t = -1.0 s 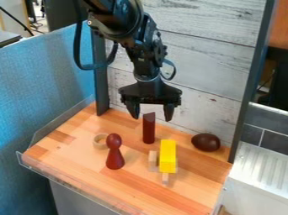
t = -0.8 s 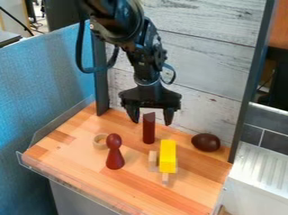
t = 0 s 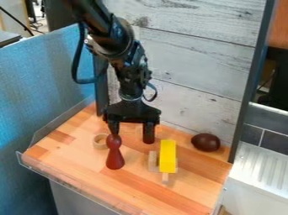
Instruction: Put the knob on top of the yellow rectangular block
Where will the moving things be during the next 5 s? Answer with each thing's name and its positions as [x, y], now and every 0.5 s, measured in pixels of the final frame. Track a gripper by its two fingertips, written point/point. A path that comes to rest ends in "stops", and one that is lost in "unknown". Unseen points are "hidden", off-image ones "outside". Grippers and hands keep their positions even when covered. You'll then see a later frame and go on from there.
dark red wooden knob: [115, 152] [115, 152] [115, 152] [122, 142] [129, 132] [140, 123] [163, 123] [175, 131] [172, 136] stops
black robot gripper: [115, 135]/[149, 136] [107, 137]/[138, 138] [99, 143]/[130, 144] [107, 133]/[135, 133] [114, 124]/[139, 123] [126, 115]/[148, 114] [149, 115]/[172, 116] [162, 124]/[185, 126] [160, 129]/[183, 131] stops

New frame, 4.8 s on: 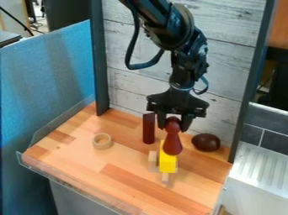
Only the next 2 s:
black robot gripper: [161, 129]/[184, 132] [158, 129]/[184, 132] [154, 129]/[184, 132] [150, 125]/[182, 128] [147, 121]/[179, 123]

